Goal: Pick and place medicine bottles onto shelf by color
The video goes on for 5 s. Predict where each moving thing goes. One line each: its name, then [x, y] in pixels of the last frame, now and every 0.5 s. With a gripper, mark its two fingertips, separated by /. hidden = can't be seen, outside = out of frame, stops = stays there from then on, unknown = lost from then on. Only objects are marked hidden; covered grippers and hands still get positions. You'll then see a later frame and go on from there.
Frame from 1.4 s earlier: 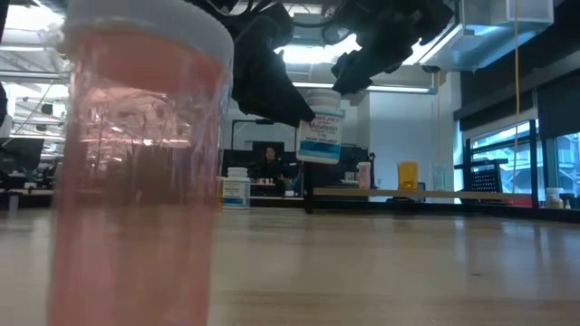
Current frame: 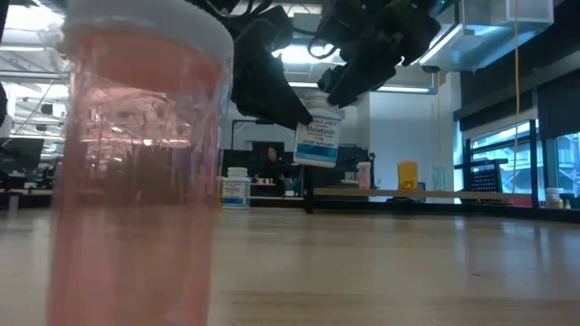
white melatonin bottle: [320, 129] [320, 129] [320, 129] [319, 129] [318, 130] [319, 130] [322, 128] [324, 126] [315, 145] [312, 164] [310, 186]
robot's left gripper: [305, 133]/[309, 128] [305, 133]/[309, 128] [305, 133]/[310, 128] [303, 138]/[308, 130] [303, 137]/[307, 130] [302, 139]/[306, 130] [303, 138]/[307, 129] [304, 137]/[308, 128] [301, 141]/[305, 131] [296, 167]/[301, 160] [292, 189]/[297, 184]
robot's right gripper: [329, 105]/[315, 116] [327, 106]/[316, 114] [326, 103]/[315, 113] [325, 106]/[316, 116] [325, 107]/[316, 116] [324, 105]/[315, 115] [322, 101]/[313, 112] [322, 98]/[313, 111] [333, 110]/[324, 122] [329, 143]/[320, 153] [330, 144]/[321, 154]

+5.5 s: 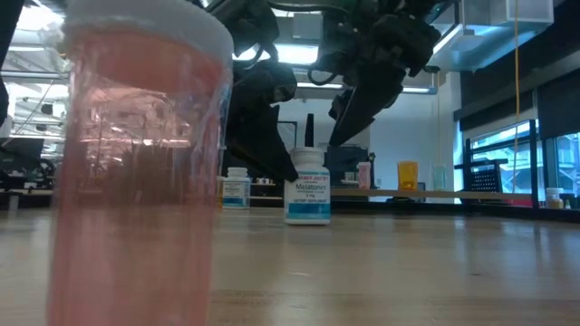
robot's left gripper: [288, 191]/[293, 188] [288, 189]/[293, 186] [290, 189]/[294, 185] [287, 190]/[291, 187] [287, 190]/[291, 187] [287, 190]/[291, 187] [287, 190]/[291, 187] [277, 181]/[282, 175] [242, 132]/[247, 121] [233, 123]/[236, 109] [232, 118]/[237, 103]
robot's right gripper: [341, 135]/[333, 147] [345, 138]/[335, 148] [404, 171]/[391, 176] [418, 173]/[404, 179] [407, 171]/[394, 177] [375, 163]/[365, 169] [363, 158]/[353, 164] [362, 158]/[352, 164] [352, 154]/[343, 159] [344, 149]/[336, 155] [320, 131]/[317, 142]

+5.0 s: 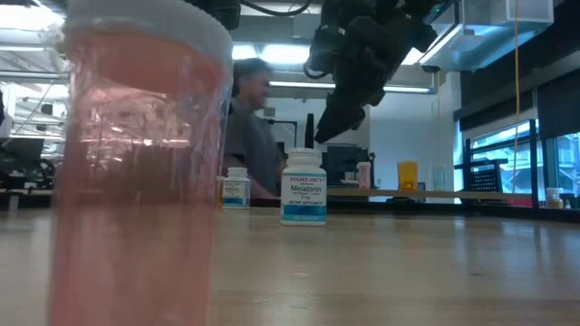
white melatonin bottle: [304, 187] [304, 187] [304, 187] [304, 187] [302, 187] [301, 186] [300, 181] [311, 156] [327, 132] [343, 108] [343, 145]
robot's left gripper: [232, 118]/[237, 103] [233, 117]/[239, 103] [233, 117]/[239, 104] [234, 117]/[241, 102] [234, 117]/[240, 103] [234, 117]/[240, 103] [234, 117]/[240, 103] [230, 120]/[235, 107] [231, 119]/[236, 107] [243, 115]/[251, 102] [269, 101]/[285, 84]
robot's right gripper: [320, 131]/[317, 142] [321, 126]/[319, 140] [312, 128]/[306, 141] [310, 145]/[304, 154] [308, 156]/[302, 165] [305, 172]/[300, 178] [301, 171]/[299, 177] [316, 126]/[313, 136] [348, 74]/[346, 82] [345, 98]/[345, 103] [345, 136]/[344, 138]

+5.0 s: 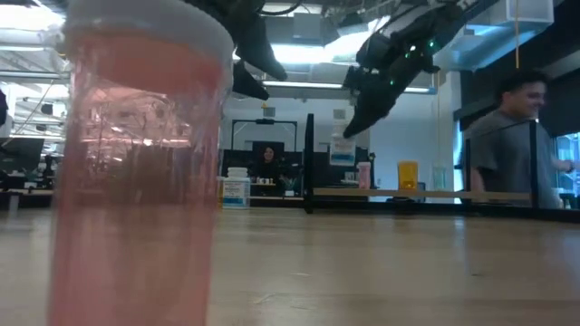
white melatonin bottle: [343, 145] [334, 168] stops
robot's right gripper: [345, 136]/[344, 138] [336, 158]/[335, 158] stops

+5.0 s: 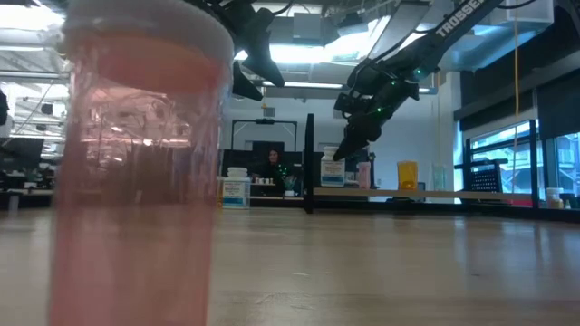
robot's right gripper: [334, 159]/[334, 158] [334, 159]/[334, 158] [333, 157]/[333, 158] [334, 158]/[334, 158] [332, 156]/[333, 156] [331, 141]/[333, 142] [349, 108]/[353, 115] [356, 131]/[356, 131] [339, 164]/[339, 164] [336, 176]/[336, 176] [331, 168]/[331, 168]

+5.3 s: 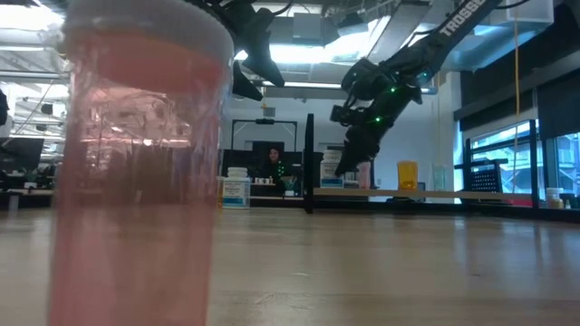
robot's left gripper: [263, 101]/[283, 90] [263, 101]/[283, 90] [263, 101]/[283, 90] [263, 101]/[283, 90] [263, 101]/[283, 90] [267, 83]/[282, 69] [176, 74]/[183, 51] [117, 88]/[122, 62] [119, 88]/[126, 63] [126, 86]/[133, 60] [132, 85]/[139, 60]
robot's right gripper: [336, 175]/[336, 175] [338, 173]/[338, 173] [346, 169]/[346, 169] [377, 102]/[377, 102] [420, 55]/[420, 55] [432, 40]/[432, 40] [434, 32]/[433, 32] [465, 42]/[465, 44] [536, 50]/[538, 65] outside outside

